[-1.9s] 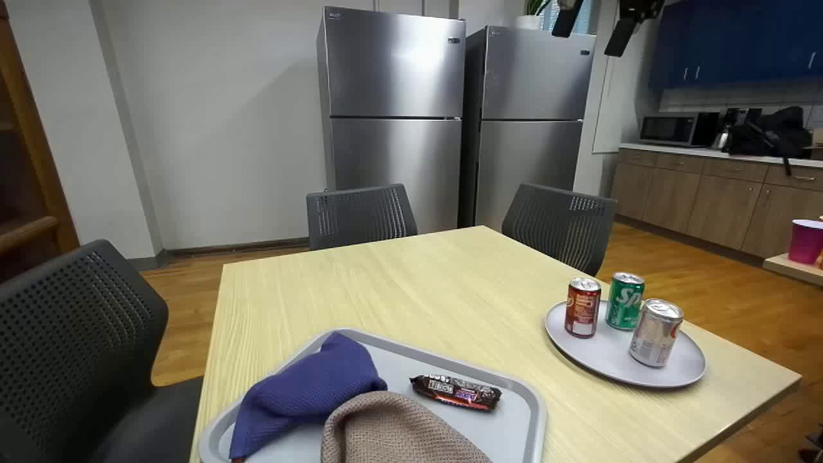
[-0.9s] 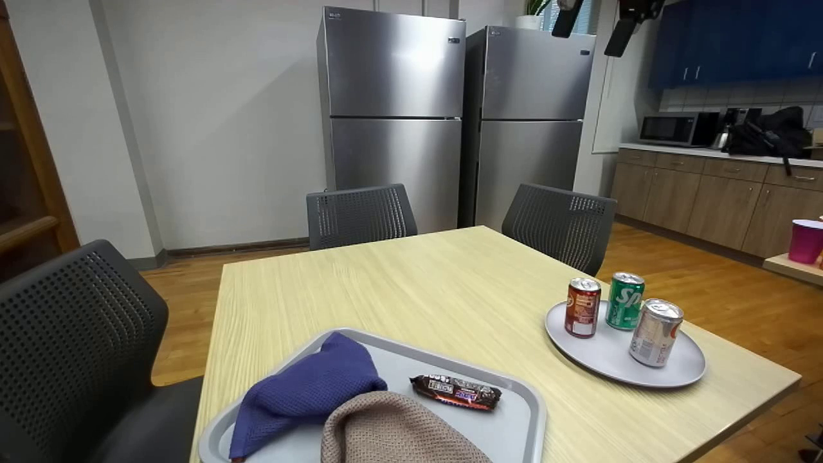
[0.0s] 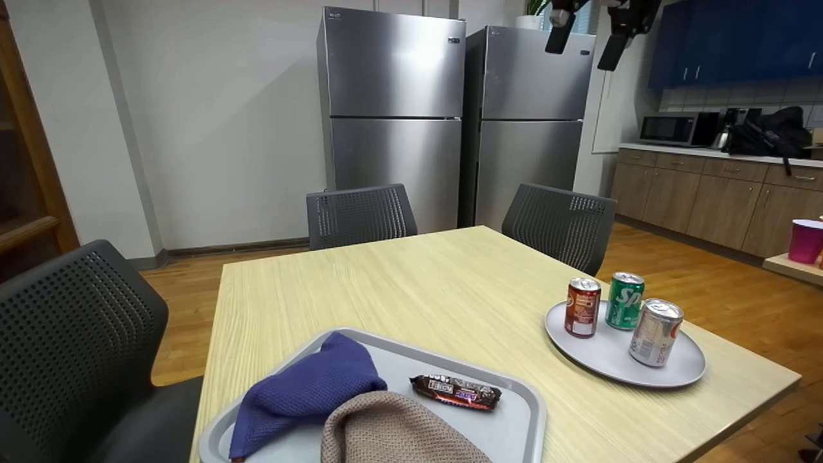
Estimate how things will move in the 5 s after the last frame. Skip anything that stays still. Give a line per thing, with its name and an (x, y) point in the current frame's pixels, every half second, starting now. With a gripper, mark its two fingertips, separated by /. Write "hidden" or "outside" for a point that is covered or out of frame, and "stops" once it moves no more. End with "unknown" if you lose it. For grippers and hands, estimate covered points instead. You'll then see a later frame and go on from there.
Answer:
gripper: (602, 69)/(556, 54) (558, 104)/(513, 93) (511, 142)/(465, 135) (474, 181)/(426, 179) (451, 226)/(403, 230) (429, 267)/(380, 277) (414, 305)/(364, 322) (417, 347)/(367, 373) (419, 389)/(367, 422) (418, 412)/(365, 445) (412, 417)/(358, 448)

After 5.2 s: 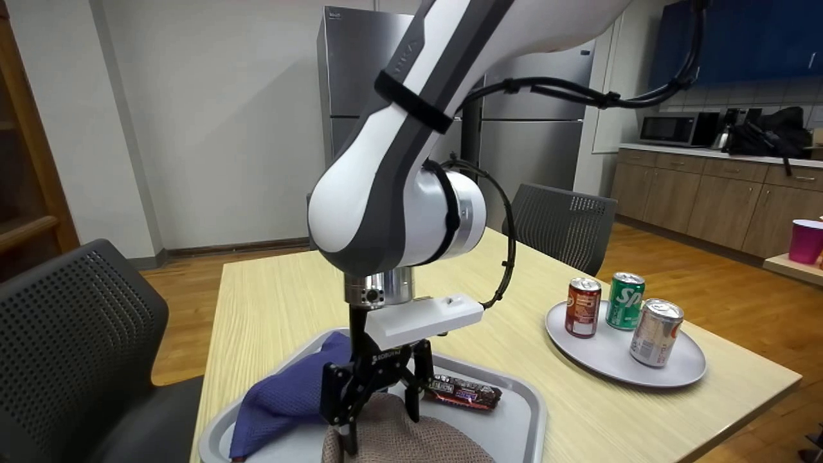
brown cloth: (393, 440) (393, 444) (389, 448) (381, 443) (369, 415) (389, 368) (421, 324) (454, 284) (456, 273) (450, 275) (449, 287)
gripper: (409, 419)/(355, 450) (402, 427)/(347, 459) (390, 442)/(355, 462) (374, 441)/(367, 444) (360, 381)/(353, 384) (379, 321)/(372, 323) (423, 277)/(417, 278) (454, 254)/(449, 254) (453, 244)/(449, 244) (450, 250)/(445, 251) (451, 264)/(447, 264)

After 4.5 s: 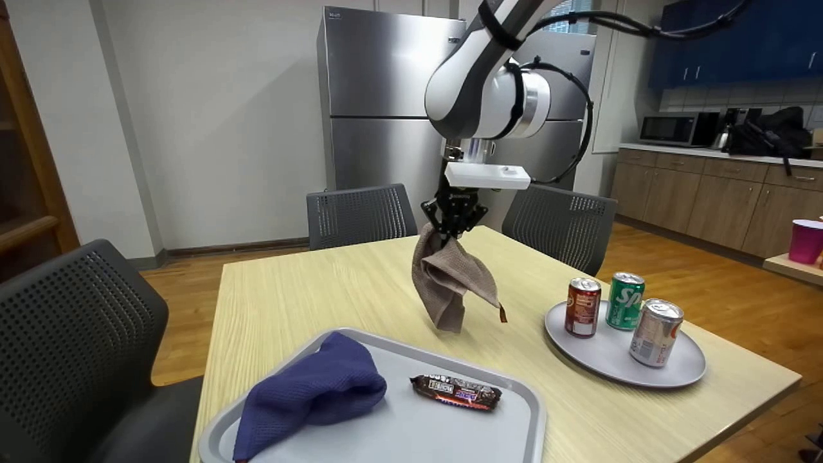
brown cloth: (450, 274) (449, 286) (449, 298) (447, 303) stops
gripper: (450, 250)/(445, 250) (451, 263)/(447, 263) (449, 274)/(445, 275) (455, 270)/(434, 271) (448, 251)/(409, 254) (419, 237)/(376, 241) (385, 249)/(336, 255) (364, 275)/(311, 286) (361, 315)/(304, 333) (368, 348)/(310, 372) (368, 362)/(310, 389)

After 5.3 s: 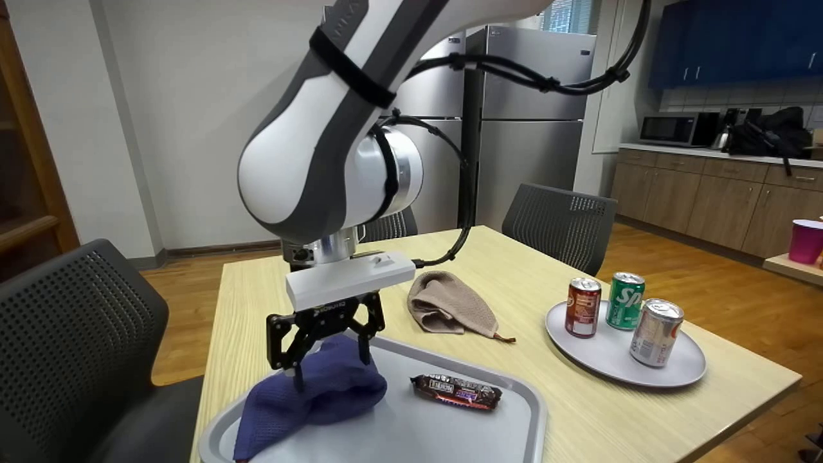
blue cloth: (309, 392) (309, 392) (309, 392) (309, 392) (312, 392) (314, 394) (315, 394) (316, 381) (327, 346) (365, 309) (400, 278)
gripper: (362, 362)/(303, 388) (345, 366)/(284, 396) (343, 376)/(284, 408) (350, 376)/(292, 407) (360, 372)/(305, 401) (360, 378)/(320, 399) (346, 388)/(338, 393) (341, 370)/(336, 372) (351, 323)/(346, 324) (379, 279)/(375, 279) (410, 258)/(406, 259)

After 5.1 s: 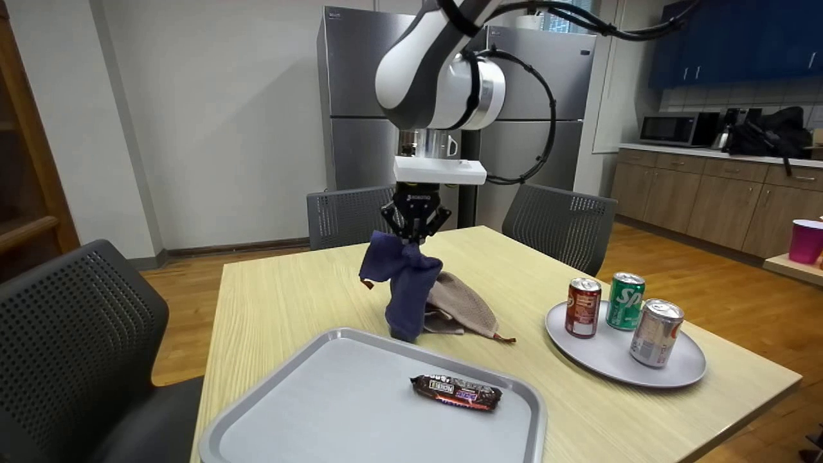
blue cloth: (404, 277) (428, 273) (446, 277) (449, 291) (455, 300) stops
gripper: (414, 256)/(410, 257) (442, 249)/(439, 249) (466, 256)/(463, 256) (480, 266)/(465, 266) (490, 259)/(454, 259) (484, 247)/(443, 247) (472, 241)/(430, 242) (467, 254)/(426, 262) (468, 286)/(433, 302) (477, 310)/(449, 333) (480, 339)/(456, 370)

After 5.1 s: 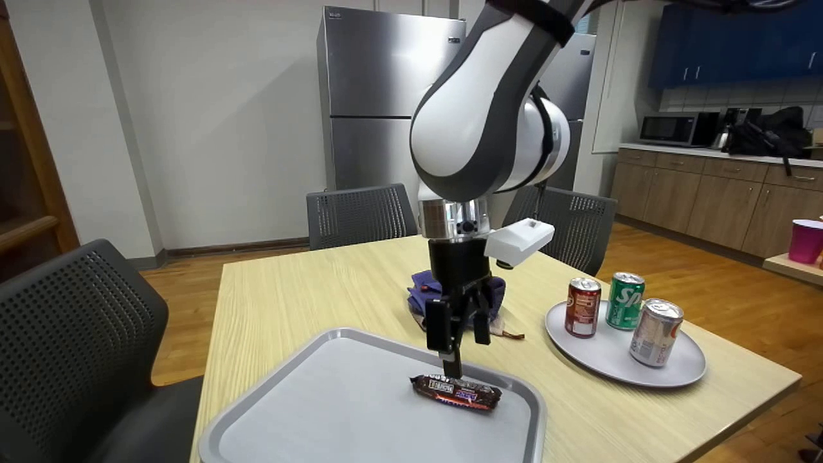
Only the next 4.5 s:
gripper: (480, 344)/(457, 376) (489, 370)/(460, 404) (484, 371)/(450, 404) (481, 371)/(447, 402) (482, 374)/(448, 406) (482, 372)/(451, 406) (480, 378)/(450, 414) (474, 382)/(445, 418) (465, 396)/(451, 413) (457, 399)/(453, 405)

